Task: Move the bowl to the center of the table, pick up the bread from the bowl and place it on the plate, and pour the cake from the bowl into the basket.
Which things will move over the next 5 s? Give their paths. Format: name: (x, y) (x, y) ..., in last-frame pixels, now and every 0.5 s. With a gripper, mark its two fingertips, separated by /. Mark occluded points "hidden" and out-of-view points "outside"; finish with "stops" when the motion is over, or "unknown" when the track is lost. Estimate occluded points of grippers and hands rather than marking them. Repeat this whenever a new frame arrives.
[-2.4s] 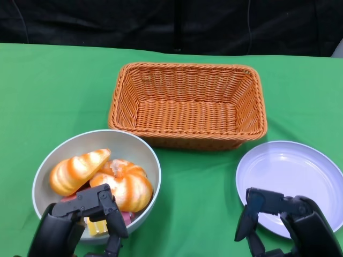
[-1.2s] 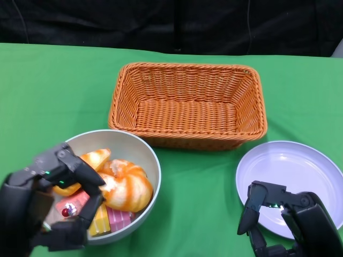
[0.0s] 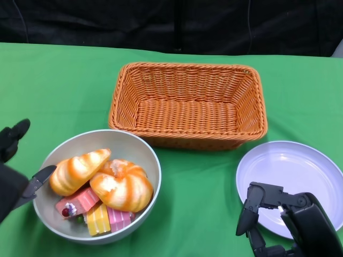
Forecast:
pale grey-green bowl: (96, 186) (96, 187) (108, 186) (126, 187) (145, 187) (160, 192) (171, 194) (175, 193) (179, 193) stops
round ridged bread bun: (122, 185) (121, 185) (132, 183) (150, 183) (167, 184) (183, 187) (192, 187) (194, 188) (199, 194) (202, 195) (205, 192)
croissant-shaped bread roll: (78, 171) (77, 172) (87, 172) (104, 174) (121, 176) (136, 180) (147, 180) (152, 181) (153, 175) (159, 165) (168, 159)
salmon-pink cake slice: (78, 203) (76, 203) (88, 204) (106, 206) (124, 208) (140, 212) (151, 214) (153, 214) (154, 212) (155, 208) (155, 203)
yellow cake slice: (96, 220) (95, 220) (109, 219) (128, 220) (147, 220) (163, 224) (175, 226) (178, 226) (177, 229) (175, 227) (173, 224)
magenta-pink cake slice: (120, 216) (118, 216) (132, 215) (150, 215) (168, 215) (184, 219) (193, 220) (196, 220) (197, 222) (196, 222) (195, 220)
brown chocolate cake slice: (88, 188) (87, 189) (99, 188) (116, 190) (134, 192) (150, 195) (161, 197) (163, 197) (165, 195) (165, 192) (165, 189)
left gripper: (56, 167)/(28, 120) (57, 159)/(36, 142) (61, 153)/(56, 153) (80, 156)/(74, 156) (99, 158)/(93, 160) (116, 166)/(109, 163) (127, 173)/(118, 167) (129, 174)/(121, 165) (129, 174)/(125, 164) stops
right gripper: (249, 225)/(237, 235) (249, 225)/(236, 236) (249, 225)/(236, 236) (220, 220)/(205, 199) (191, 215)/(173, 161) (181, 214)/(160, 165) (190, 208)/(167, 164) (193, 208)/(173, 169) (195, 210)/(184, 190) (197, 209)/(191, 201) (200, 202)/(195, 197)

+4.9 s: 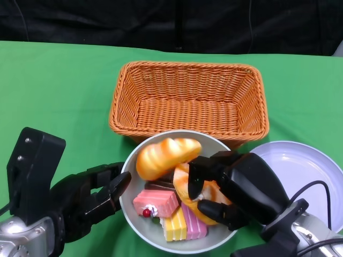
round ridged bread bun: (204, 193) (211, 187) (219, 180) (226, 173) (256, 164) (283, 162) (294, 181) (293, 201) stops
croissant-shaped bread roll: (166, 157) (176, 166) (185, 174) (195, 182) stops
left gripper: (130, 173)/(127, 164) (128, 172)/(126, 163) (127, 171)/(125, 162) (125, 170)/(123, 161) (124, 170)/(122, 161) (124, 170)/(122, 161) (124, 170)/(122, 161) (124, 170)/(123, 161) (124, 170)/(123, 161) (124, 170)/(122, 159) (124, 172)/(120, 157)
right gripper: (198, 204)/(192, 199) (210, 196)/(203, 192) (222, 189)/(214, 185) (234, 182)/(225, 178) (264, 172)/(254, 169) (284, 170)/(274, 167) (288, 180)/(275, 170) (284, 197)/(265, 158) (253, 196)/(235, 136) (227, 196)/(209, 134) (208, 199)/(190, 143)

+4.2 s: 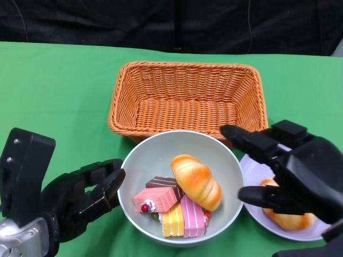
croissant-shaped bread roll: (197, 182) (196, 182) (196, 182) (196, 181) (198, 175) (203, 165) (241, 147) (302, 143) (314, 164) (296, 179) (295, 178)
left gripper: (124, 170)/(123, 161) (124, 171)/(121, 158) (124, 172)/(119, 156) (125, 174)/(118, 151) (132, 177)/(121, 136) (136, 185)/(128, 132) (139, 198)/(145, 136) (138, 203)/(146, 140) (137, 206)/(145, 142) (133, 218)/(149, 151) (119, 244)/(158, 179)
right gripper: (238, 194)/(220, 129) (219, 197)/(201, 138) (200, 200)/(182, 147) (185, 201)/(168, 157) (184, 194)/(175, 171) (194, 180)/(185, 161) (238, 160)/(226, 142) (295, 161)/(280, 145) (305, 181)/(289, 159) (294, 196)/(273, 143) (287, 200)/(270, 134)

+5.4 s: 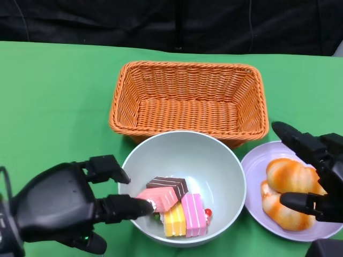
pale grey-green bowl: (181, 188) (179, 187) (177, 187) (170, 197) (168, 196) (177, 171) (193, 140) (205, 98) (202, 66) (183, 68) (171, 77)
salmon-pink cake slice: (155, 200) (154, 200) (153, 201) (145, 210) (144, 208) (153, 181) (164, 143) hidden hidden hidden hidden
yellow cake slice: (172, 220) (171, 220) (171, 220) (164, 230) (163, 228) (168, 215) hidden hidden hidden hidden hidden
magenta-pink cake slice: (194, 216) (193, 214) (192, 213) (184, 222) (185, 218) (191, 205) hidden hidden hidden hidden hidden
brown chocolate cake slice: (166, 188) (165, 188) (163, 188) (154, 201) (152, 199) (162, 173) (172, 138) hidden hidden (198, 124) (199, 124)
left gripper: (106, 249)/(153, 208) (121, 243)/(154, 220) (137, 237)/(155, 232) (131, 247)/(149, 236) (129, 249)/(146, 230) (139, 229)/(153, 197) (159, 191)/(162, 145) (180, 142)/(171, 94) (182, 94)/(164, 64) (161, 77)/(154, 63) (146, 77)/(149, 71)
right gripper: (280, 199)/(272, 124) (273, 202)/(270, 119) (266, 205)/(268, 114) (272, 195)/(281, 106) (277, 194)/(281, 124) (282, 206)/(271, 173) (288, 217)/(270, 212) (291, 221)/(269, 228) (292, 221)/(270, 229) (290, 222)/(268, 230) (289, 223)/(267, 230)

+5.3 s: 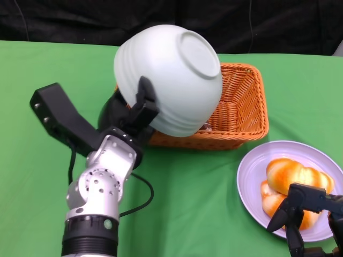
pale grey-green bowl: (168, 80) (176, 83) (184, 87) (186, 98) (188, 102) (178, 133) (168, 164) (159, 195) (167, 192) (169, 192) (167, 195)
brown chocolate cake slice: (199, 124) hidden hidden hidden hidden hidden hidden (221, 116) stops
left gripper: (143, 77)/(147, 75) (158, 101)/(153, 79) (174, 126)/(158, 83) (171, 144)/(159, 95) (171, 148)/(162, 99) (155, 179)/(153, 145) (139, 210)/(145, 190) (123, 241)/(137, 236) (132, 240)/(155, 222) (141, 232)/(166, 212) (149, 219)/(172, 205)
right gripper: (289, 223)/(267, 230) (291, 222)/(269, 230) (292, 222)/(270, 229) (292, 222)/(270, 229) (292, 222)/(270, 229) (291, 222)/(269, 229) (290, 222)/(268, 230) (288, 222)/(267, 230) (273, 221)/(252, 230) (264, 220)/(244, 229) (261, 218)/(241, 228)

